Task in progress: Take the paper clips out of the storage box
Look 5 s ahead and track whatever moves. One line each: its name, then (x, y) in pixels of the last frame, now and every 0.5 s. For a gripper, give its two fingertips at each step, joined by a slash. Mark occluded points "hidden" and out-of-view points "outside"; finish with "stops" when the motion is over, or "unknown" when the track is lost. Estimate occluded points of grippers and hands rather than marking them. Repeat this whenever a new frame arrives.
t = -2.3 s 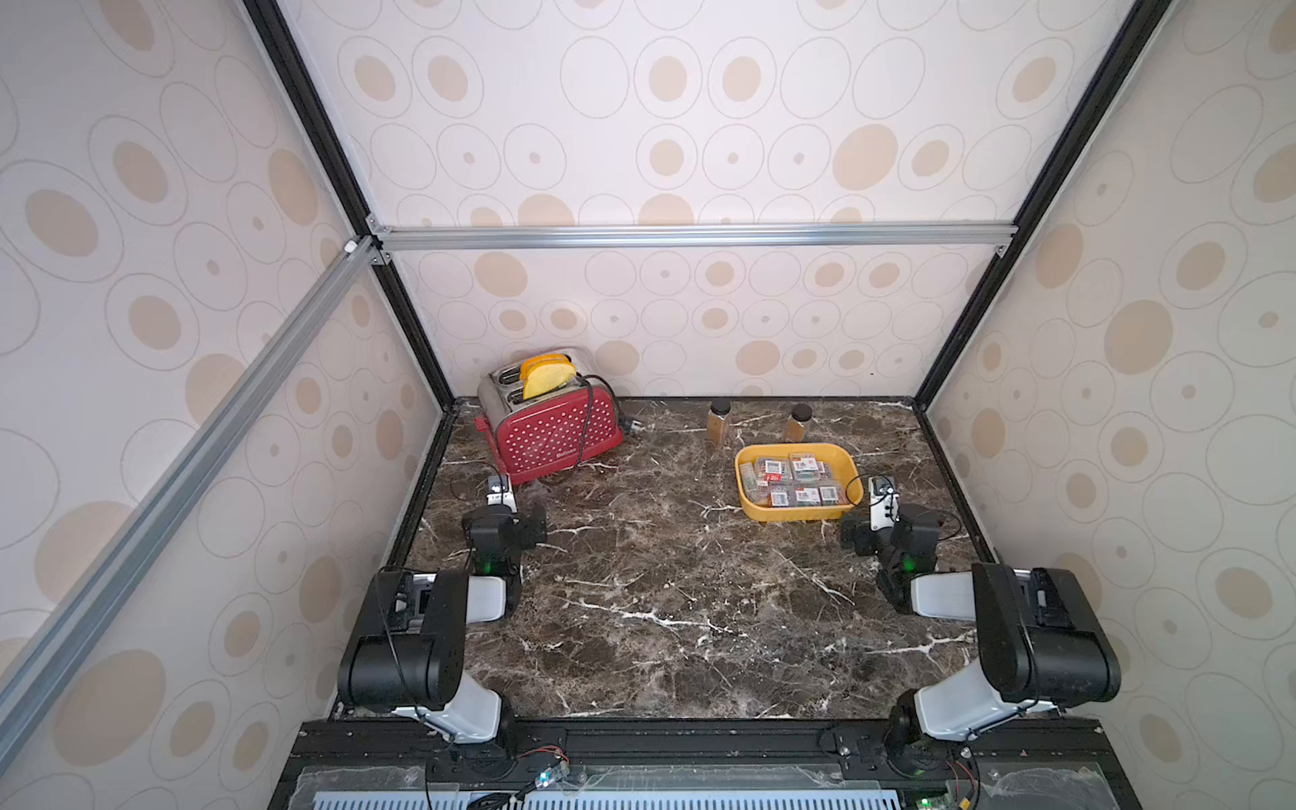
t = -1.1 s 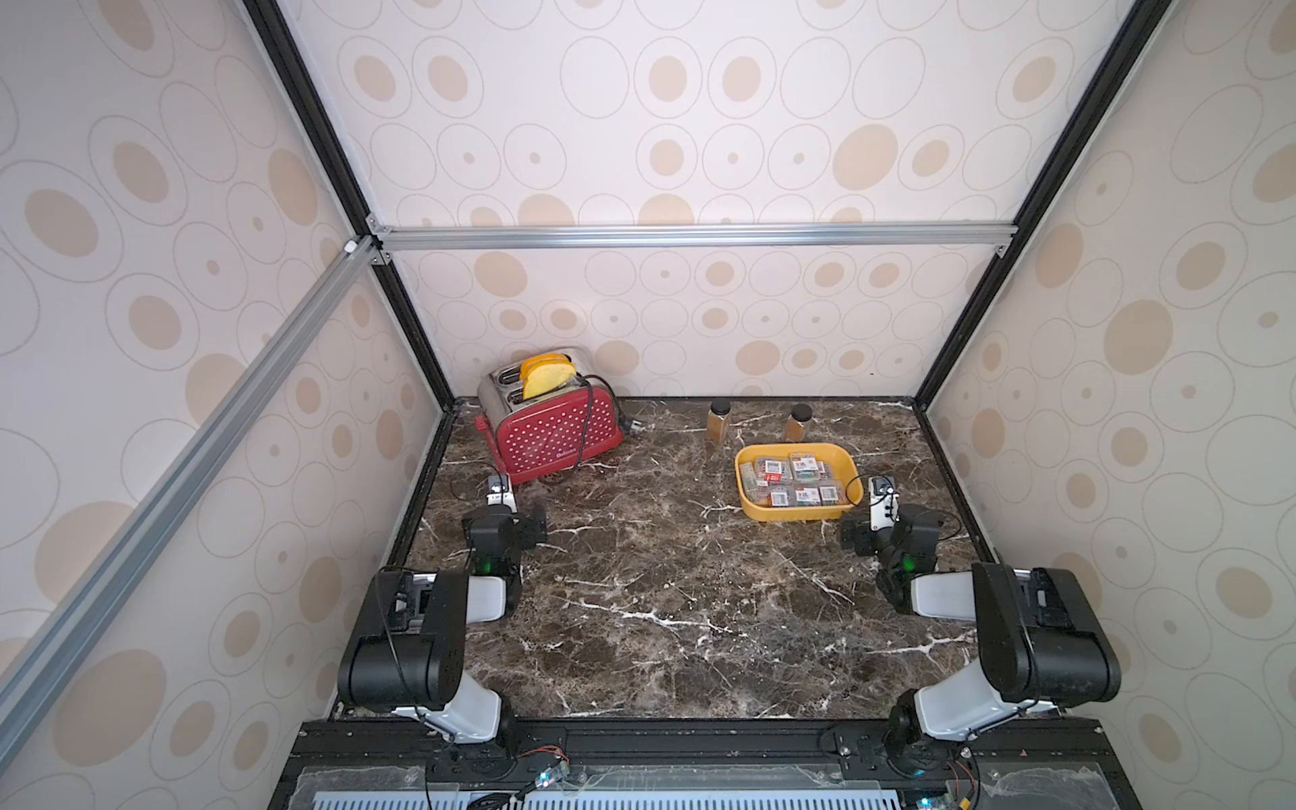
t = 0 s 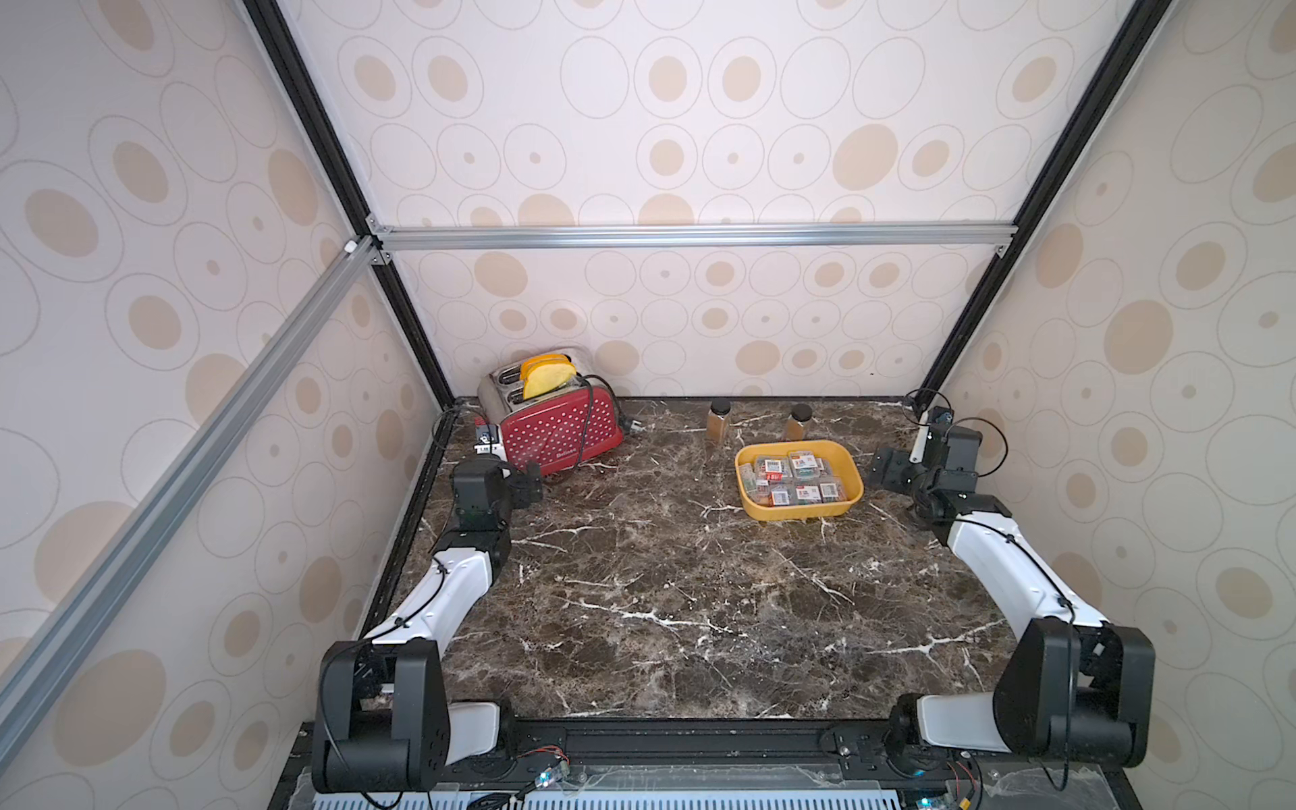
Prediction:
robot's left gripper: (481, 468)/(532, 462) (502, 449)/(553, 439) (545, 454)/(596, 449) (553, 448)/(604, 444) (563, 452)/(611, 450) (566, 459)/(613, 456) stops
robot's right gripper: (879, 453)/(929, 469) (848, 459)/(892, 469) (834, 452)/(877, 455) (819, 451)/(860, 451) (816, 440)/(854, 439) (799, 452)/(833, 451) (790, 457)/(824, 453) (792, 464)/(823, 460) (793, 470)/(818, 467) (796, 466)/(816, 464) (788, 439)/(810, 436)

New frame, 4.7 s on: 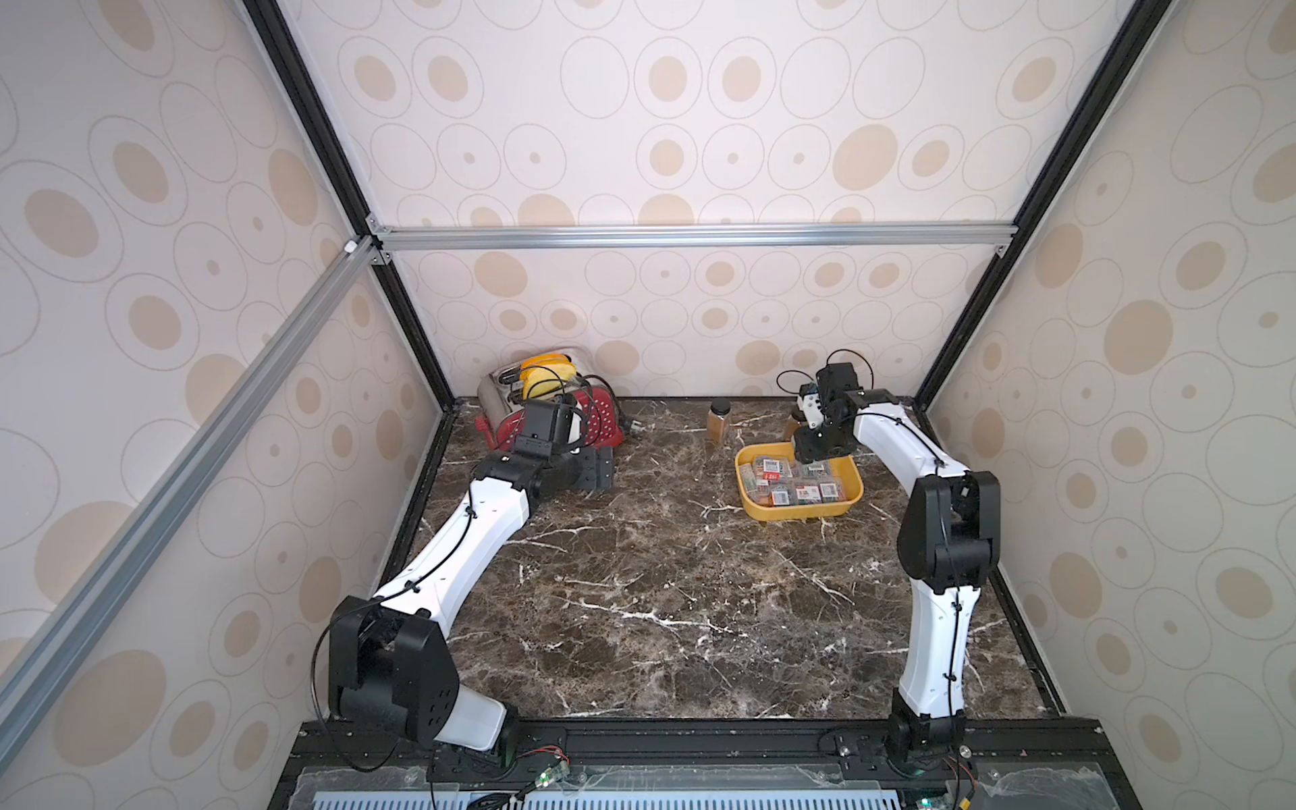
clear box of blue paper clips: (806, 456) (769, 489) (732, 522) (701, 550) (695, 557) stops
robot's left gripper: (567, 467)/(614, 464) (561, 467)/(609, 464) (555, 490)/(603, 485) (551, 505)/(599, 498) (552, 510)/(600, 504) (552, 514)/(600, 507) (553, 517)/(601, 510) (552, 517)/(601, 509) (551, 516)/(600, 510) (549, 516)/(599, 509) (550, 486)/(602, 479)
robot's right gripper: (798, 454)/(819, 452) (770, 450)/(793, 445) (724, 506)/(747, 500) (683, 553)/(705, 550) (682, 559)/(705, 557) (680, 559)/(703, 557) (674, 565)/(705, 563) (677, 564)/(700, 563) (676, 563)/(703, 564) (671, 558)/(717, 557) (694, 493)/(742, 484)

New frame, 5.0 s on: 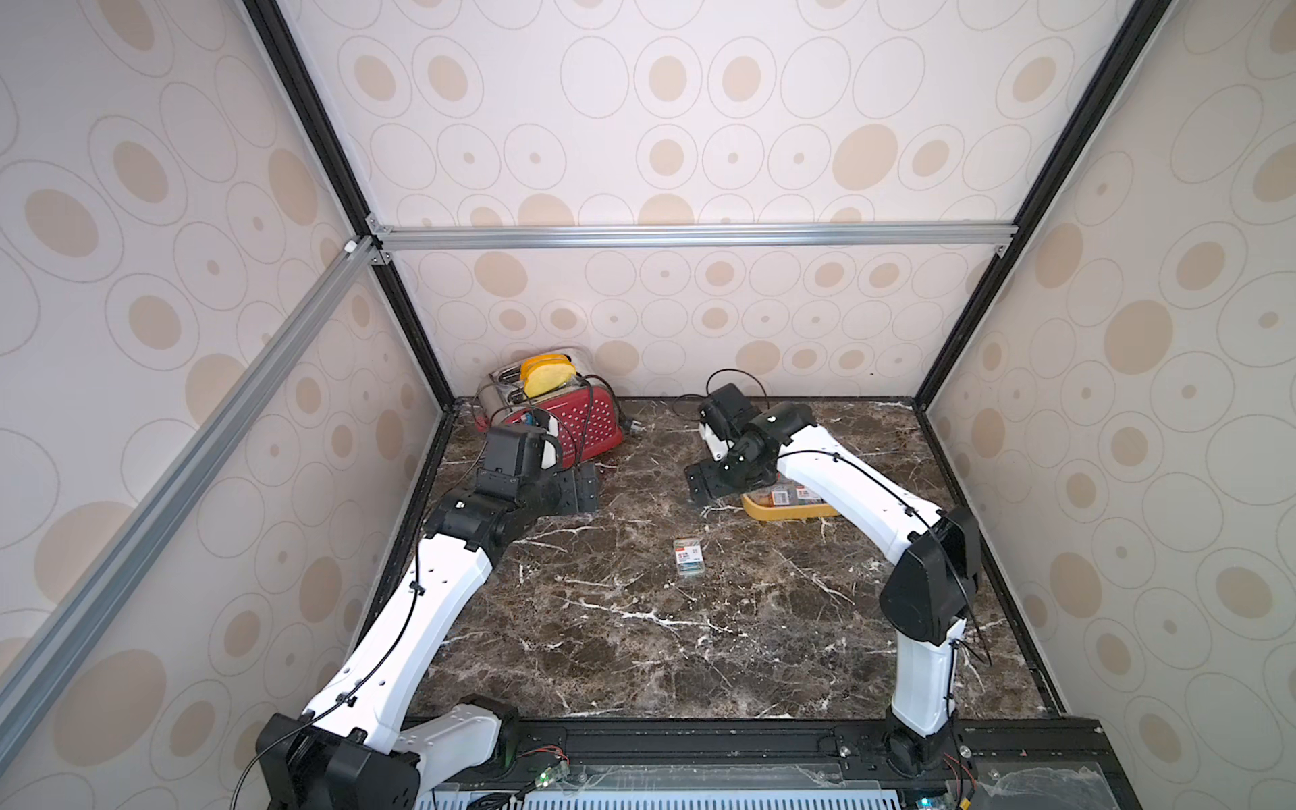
red-labelled paper clip box: hidden (770, 472) (770, 472) (770, 472) (770, 472) (770, 473) (769, 474) (768, 474) (742, 456) (710, 434) (685, 424)
robot's left gripper: (550, 486)/(602, 479) (563, 476)/(612, 470) (570, 475)/(618, 469) (570, 475)/(619, 470) (570, 476)/(619, 471) (570, 480)/(619, 475) (570, 479)/(619, 474) (571, 482)/(619, 477) (590, 463)/(632, 461) (626, 435)/(654, 433) (643, 423)/(663, 418)
robot's right gripper: (694, 493)/(742, 484) (751, 463)/(792, 455) (761, 457)/(798, 452) (756, 461)/(789, 452) (755, 467)/(782, 460) (760, 483)/(783, 478) (754, 481)/(781, 473) (758, 480)/(777, 475) (751, 434)/(770, 432) (715, 434)/(722, 439) (682, 428)/(683, 434)

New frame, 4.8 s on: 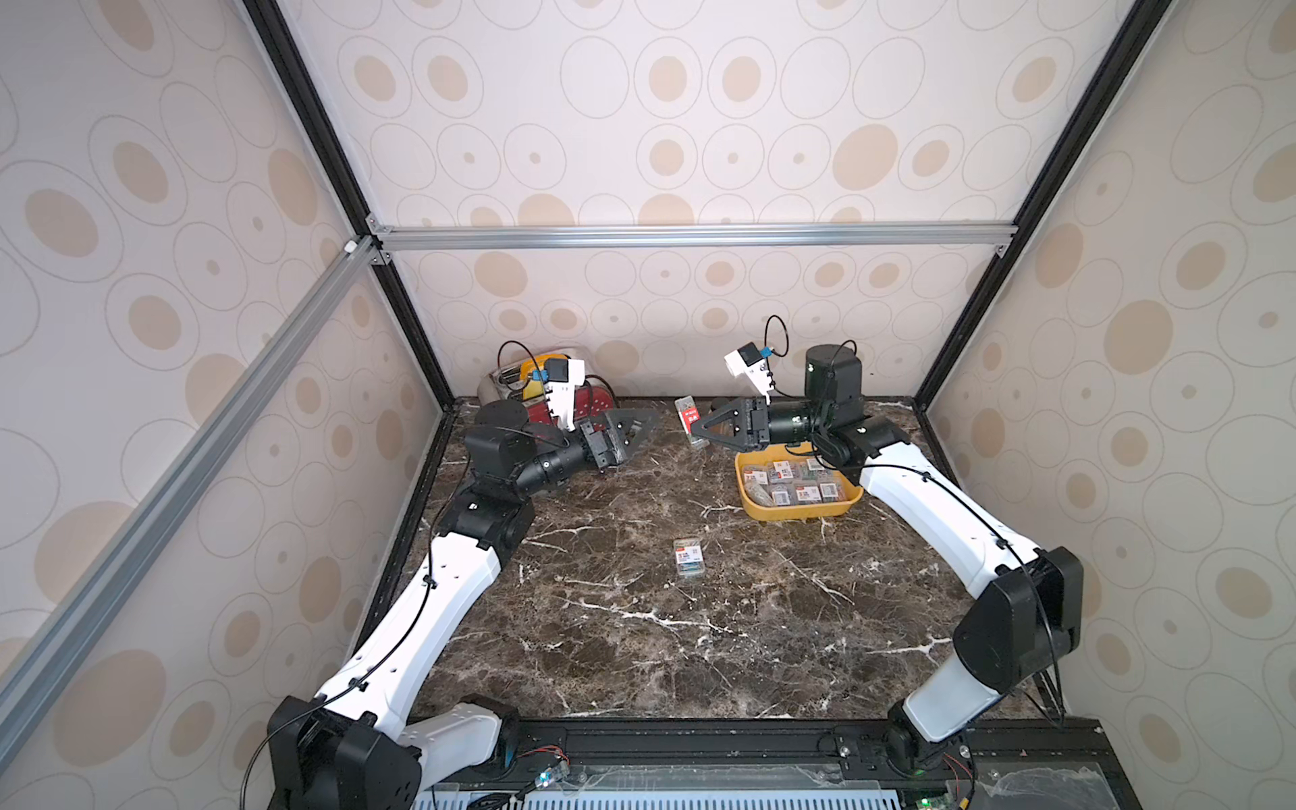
red-labelled paper clip box: (691, 421) (676, 427) (662, 433) (660, 437) (650, 461) (631, 503) (630, 541) (646, 557) stops
robot's left gripper: (637, 424)/(658, 419) (645, 420)/(664, 414) (652, 415)/(662, 411) (650, 413)/(659, 408) (644, 437)/(658, 432) (612, 482)/(634, 475) (622, 526)/(646, 521) (637, 541)/(661, 539) stops
robot's right gripper: (692, 428)/(694, 434) (669, 433)/(668, 439) (661, 436)/(660, 442) (657, 432)/(657, 438) (663, 431)/(666, 443) (714, 465)/(736, 469) (732, 504)/(769, 503) (734, 514)/(772, 513) stops

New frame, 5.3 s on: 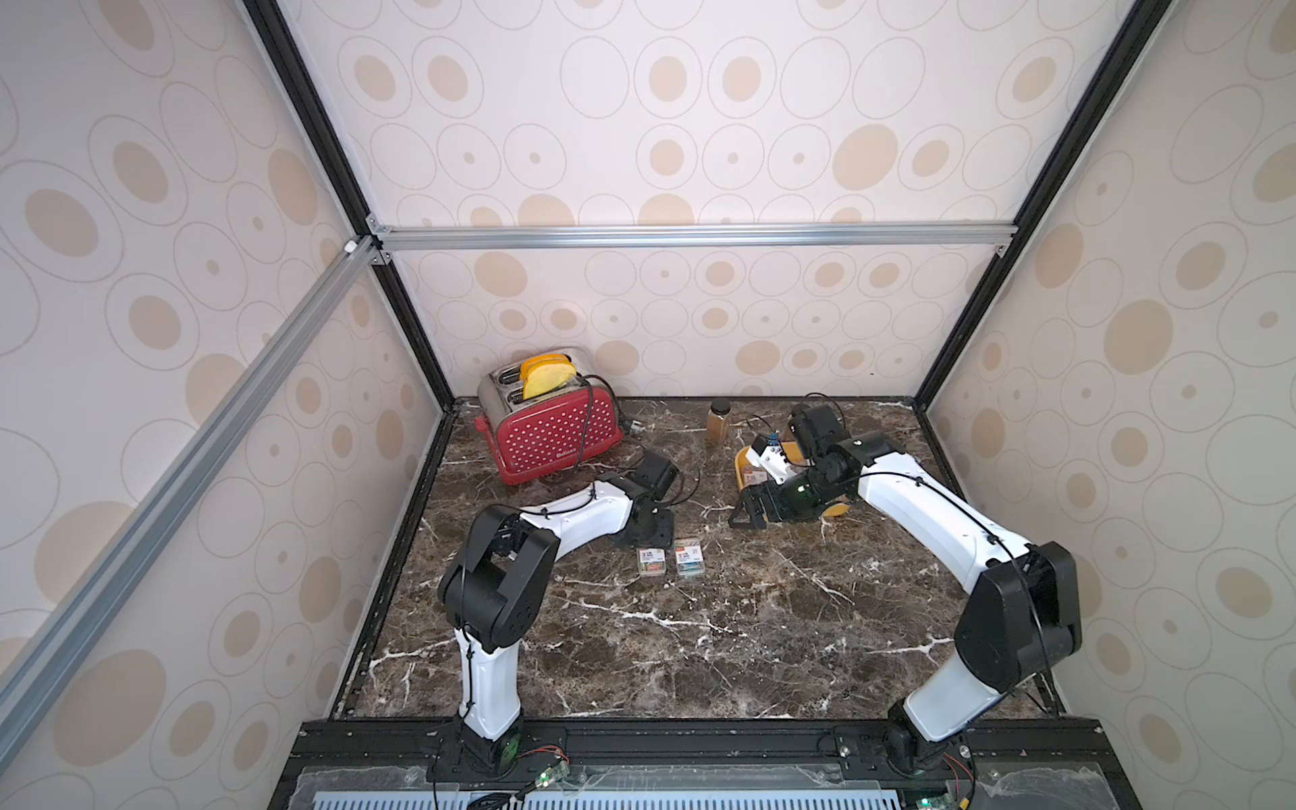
robot's left gripper: (638, 541)/(668, 540) (634, 528)/(648, 526) (624, 547)/(628, 546) (626, 560)/(630, 559) (627, 557)/(631, 557) (629, 552)/(634, 552) (632, 552)/(637, 552) (636, 551)/(641, 550) (638, 551)/(645, 551) (631, 559)/(639, 558) (612, 538)/(627, 536)
robot's right gripper: (731, 520)/(769, 519) (725, 522)/(758, 523) (709, 535)/(734, 535) (693, 541)/(712, 542) (688, 544)/(703, 546) (688, 550)/(702, 552) (688, 551)/(700, 553) (688, 551)/(699, 553) (686, 550)/(702, 555) (688, 552)/(704, 556) (692, 526)/(714, 527)

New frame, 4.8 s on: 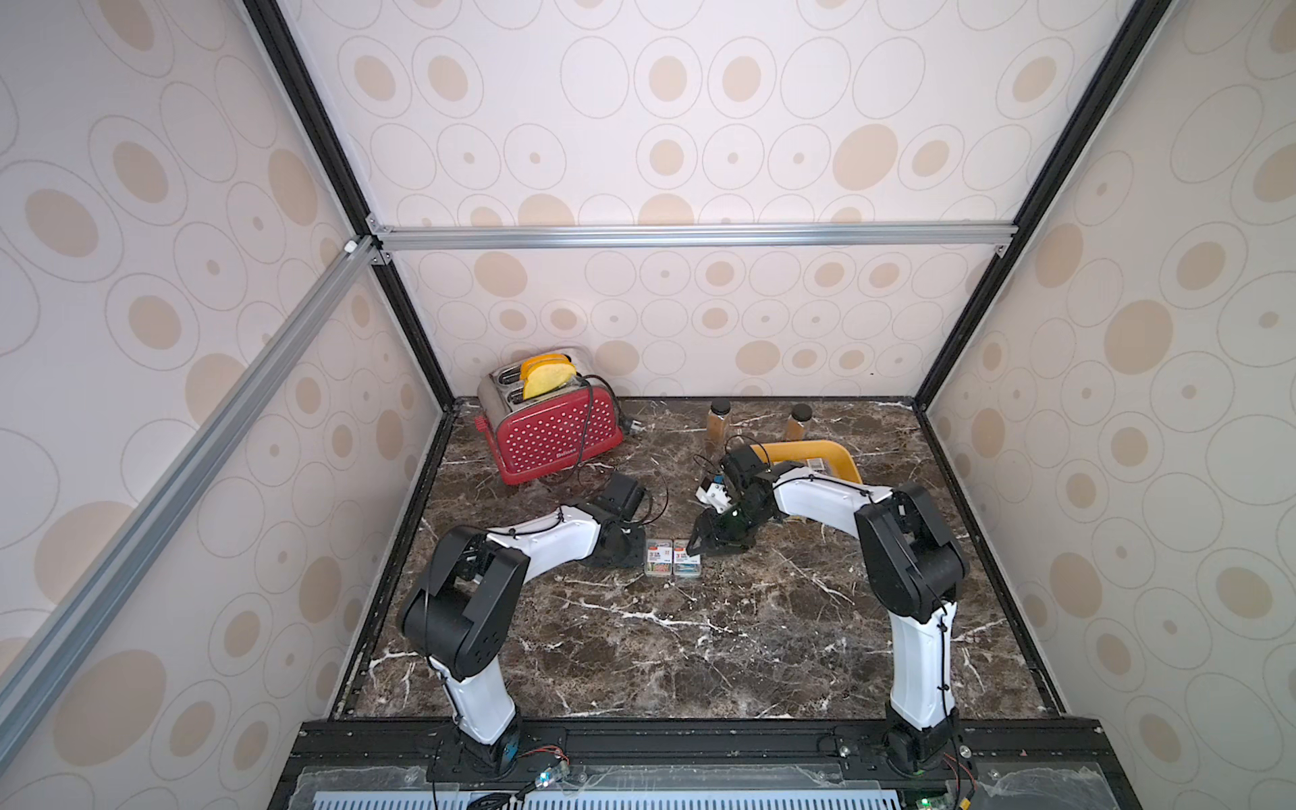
clear box of silver paper clips: hidden (757, 490) (757, 490) (757, 490) (756, 490) (764, 469) (758, 456) (742, 454) (726, 455) (716, 456) (715, 457)
robot's left gripper: (625, 559)/(634, 558) (608, 488)/(634, 486) (602, 494)/(641, 491) (603, 494)/(642, 491) (604, 496)/(644, 492) (606, 495)/(645, 492) (617, 477)/(654, 477) (654, 480)/(690, 487) (684, 474)/(722, 484) stops
robot's right gripper: (689, 550)/(708, 554) (707, 486)/(735, 484) (746, 491)/(772, 484) (751, 496)/(774, 488) (749, 497)/(769, 490) (755, 487)/(764, 485) (758, 446)/(766, 449) (736, 442)/(742, 446) (716, 450)/(722, 454) (709, 452)/(715, 456) (707, 456)/(713, 460)

